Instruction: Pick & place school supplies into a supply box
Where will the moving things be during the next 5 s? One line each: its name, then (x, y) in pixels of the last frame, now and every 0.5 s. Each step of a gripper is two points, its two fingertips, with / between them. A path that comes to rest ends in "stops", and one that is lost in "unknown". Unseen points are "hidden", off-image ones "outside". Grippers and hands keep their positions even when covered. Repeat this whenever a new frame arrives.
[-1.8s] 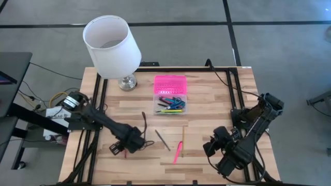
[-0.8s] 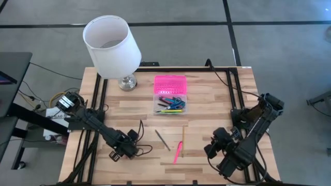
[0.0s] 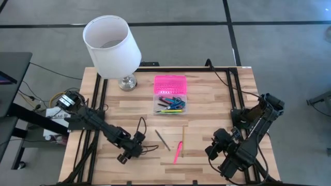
red pen: hidden (134, 148) (135, 147) (137, 145) (137, 144) (138, 142) (143, 129) (151, 112) (156, 106) (161, 106) (161, 105)
robot's left gripper: (140, 148)/(136, 153) (139, 145)/(136, 150) (139, 146)/(137, 148) (140, 144)/(139, 146) (140, 145)/(140, 146) (142, 143)/(142, 143) (148, 129)/(148, 129) (158, 106)/(158, 107) (162, 104)/(162, 104) (167, 103)/(167, 103) (168, 99)/(169, 103)
robot's right gripper: (212, 138)/(216, 136) (213, 138)/(216, 136) (212, 138)/(216, 136) (210, 136)/(213, 133) (204, 126)/(208, 123) (199, 118)/(202, 115) (198, 114)/(201, 110) (193, 110)/(197, 108) (188, 110)/(191, 108) (187, 112)/(190, 109) (187, 113)/(190, 110)

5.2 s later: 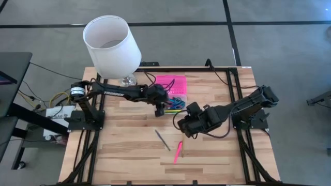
robot's left gripper: (167, 101)/(168, 105) (160, 112)/(159, 115) (151, 119)/(150, 121) stops
robot's right gripper: (186, 116)/(190, 114) (185, 129)/(189, 128) (183, 143)/(187, 141) (179, 150)/(184, 149) (183, 150)/(187, 149) (182, 151)/(186, 150) (183, 147)/(187, 147) (183, 146)/(186, 145) (182, 143)/(186, 142) (181, 139)/(185, 138) (182, 138)/(185, 137)

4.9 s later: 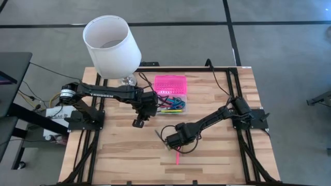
yellow wooden pencil: (183, 142) (183, 141) (183, 141) (183, 139) (182, 135) (179, 126) hidden (170, 105) stops
robot's left gripper: (150, 118)/(149, 120) (150, 118)/(149, 120) (150, 118)/(149, 120) (151, 118)/(150, 120) (147, 114)/(146, 116) (143, 102)/(143, 105) (141, 100)/(141, 103) (140, 101)/(141, 103) (141, 100)/(141, 102) (145, 103)/(146, 106) (157, 115)/(157, 117)
robot's right gripper: (181, 138)/(185, 137) (183, 138)/(184, 138) (184, 138)/(184, 138) (186, 136)/(186, 136) (187, 131)/(187, 131) (184, 119)/(184, 119) (173, 105)/(173, 105) (173, 103)/(173, 103) (172, 105)/(173, 102) (176, 99)/(178, 95) (189, 104)/(192, 100)

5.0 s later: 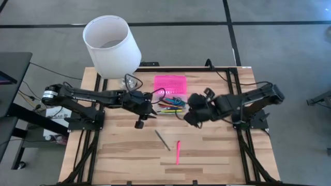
robot's left gripper: (157, 115)/(157, 117) (158, 124)/(157, 126) (160, 134)/(159, 136) (163, 137)/(161, 138) (167, 140)/(163, 144) (163, 136)/(160, 140) (161, 137)/(160, 137) (159, 135)/(158, 136) stops
robot's right gripper: (189, 104)/(192, 100) (191, 121)/(194, 118) (189, 128)/(193, 125) stops

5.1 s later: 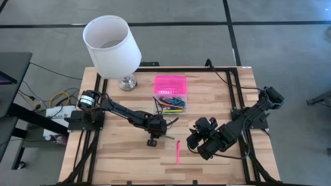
gray pen: (162, 135) (162, 135) (167, 127) hidden (167, 102) stops
robot's left gripper: (159, 133)/(159, 135) (160, 134)/(160, 134) (166, 126)/(165, 127) (170, 104)/(170, 105) (166, 97)/(166, 98) (167, 97)/(167, 100) (166, 111)/(166, 115) (156, 113)/(155, 116) (144, 107)/(143, 109) (136, 109)/(135, 111) (135, 108)/(135, 110)
robot's right gripper: (190, 129)/(193, 127) (190, 129)/(193, 127) (190, 129)/(193, 126) (191, 130)/(194, 127) (191, 128)/(195, 125) (191, 127)/(194, 125) (187, 129)/(190, 127) (179, 144)/(183, 142) (178, 150)/(181, 150) stops

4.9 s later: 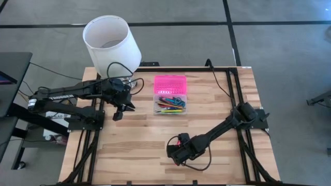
pink pen: (178, 152) (178, 152) (180, 152) (185, 150) hidden hidden hidden hidden hidden hidden (167, 106)
robot's left gripper: (135, 108)/(135, 110) (135, 108)/(135, 110) (135, 108)/(135, 110) (136, 107)/(135, 109) (141, 101)/(141, 103) (142, 99)/(142, 100) stops
robot's right gripper: (177, 151)/(180, 151) (177, 153)/(181, 153) (183, 154)/(184, 154) (188, 148)/(189, 148) (189, 135)/(189, 135) (185, 126)/(185, 126) (176, 119)/(176, 118) (168, 104)/(168, 104) (167, 101)/(167, 101) (167, 102)/(167, 100) (166, 107)/(167, 103)

